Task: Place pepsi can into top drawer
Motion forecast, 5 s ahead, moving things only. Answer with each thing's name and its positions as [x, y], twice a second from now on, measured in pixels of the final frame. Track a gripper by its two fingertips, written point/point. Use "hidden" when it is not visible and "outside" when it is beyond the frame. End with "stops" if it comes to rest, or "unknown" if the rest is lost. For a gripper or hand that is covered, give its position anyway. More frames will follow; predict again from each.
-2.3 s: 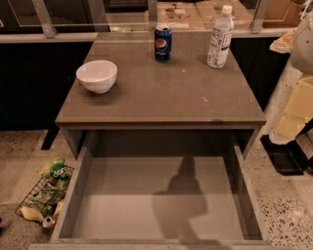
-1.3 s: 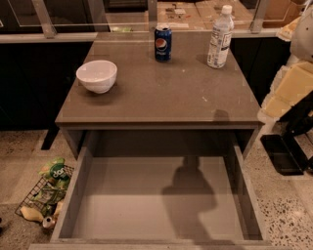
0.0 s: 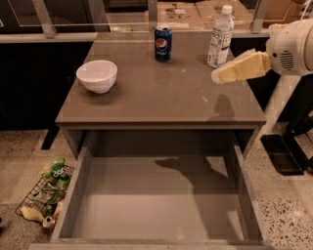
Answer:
robot gripper with yellow fingers: [214, 77]/[270, 29] [211, 69]/[271, 22] [208, 61]/[271, 15] [193, 53]/[253, 11] [179, 45]/[235, 8] [155, 45]/[201, 16] [145, 45]/[188, 19] [142, 45]/[182, 21] [139, 45]/[175, 23] [139, 46]/[171, 26] [142, 48]/[174, 29]

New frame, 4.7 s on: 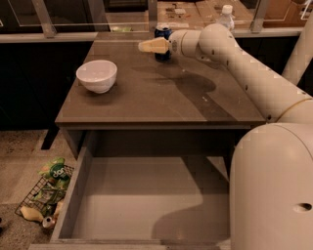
blue Pepsi can: [163, 43] [163, 43] [163, 43] [162, 43] [160, 43] [158, 43] [157, 43] [158, 40] [162, 33] [167, 29] [175, 28]
robot gripper with yellow fingers: [140, 47]/[172, 27] [142, 48]/[173, 29] [141, 46]/[172, 29] [144, 43]/[167, 31] [147, 41]/[160, 33] [147, 41]/[158, 34] [146, 41]/[156, 34] [146, 38]/[157, 31] [149, 32]/[162, 25] [153, 28]/[167, 20] [159, 27]/[175, 19]

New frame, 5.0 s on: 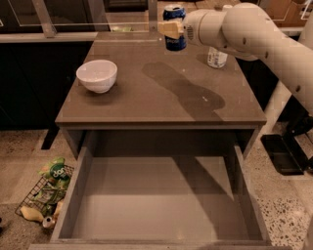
blue Pepsi can: [175, 28] [191, 31] [195, 33] [197, 38] [206, 53] [216, 68] [221, 90] [216, 112] [209, 126] [189, 133] [172, 146]
robot gripper with yellow fingers: [159, 27]/[175, 19] [174, 31]/[192, 22] [178, 32]/[196, 23] [180, 38]/[198, 28] [189, 53]/[207, 41] [197, 68]/[216, 55] [202, 91]/[222, 76] [199, 113]/[216, 97] [193, 126]/[209, 111] [174, 135]/[188, 118] [159, 150]/[171, 133]

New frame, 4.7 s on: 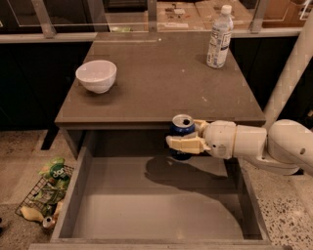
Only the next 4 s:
blue Pepsi can: [181, 137] [167, 151] [156, 160] [145, 166] [134, 173] [135, 175] stops
robot gripper with yellow fingers: [168, 141]/[180, 124] [155, 155]/[166, 138] [143, 165]/[154, 147] [133, 172]/[143, 153] [122, 180]/[132, 159] [122, 183]/[132, 162] stops

